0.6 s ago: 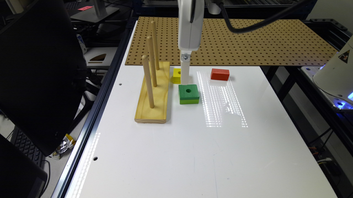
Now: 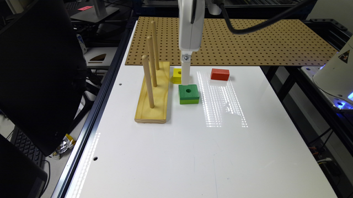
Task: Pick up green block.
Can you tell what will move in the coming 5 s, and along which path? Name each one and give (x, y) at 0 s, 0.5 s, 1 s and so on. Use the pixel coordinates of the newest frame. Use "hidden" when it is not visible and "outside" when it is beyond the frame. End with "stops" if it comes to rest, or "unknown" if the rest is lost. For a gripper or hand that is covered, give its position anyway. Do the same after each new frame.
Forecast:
gripper: (185, 63) (186, 64) (189, 65) (193, 66) (195, 69) (192, 65) (192, 67) (189, 75) (189, 75) (189, 73) (187, 82)

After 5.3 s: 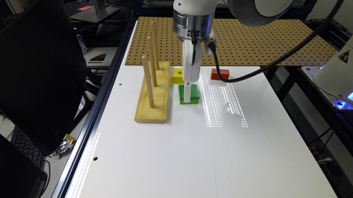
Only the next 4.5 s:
green block: (189, 94) (189, 94) (189, 94) (189, 94) (189, 94) (189, 95) (189, 95) (189, 87) (190, 78) (191, 70)
gripper: (186, 83) (187, 86) (187, 86) (187, 90) (186, 90) (186, 91) (186, 91) (185, 91) (185, 79) (188, 70)

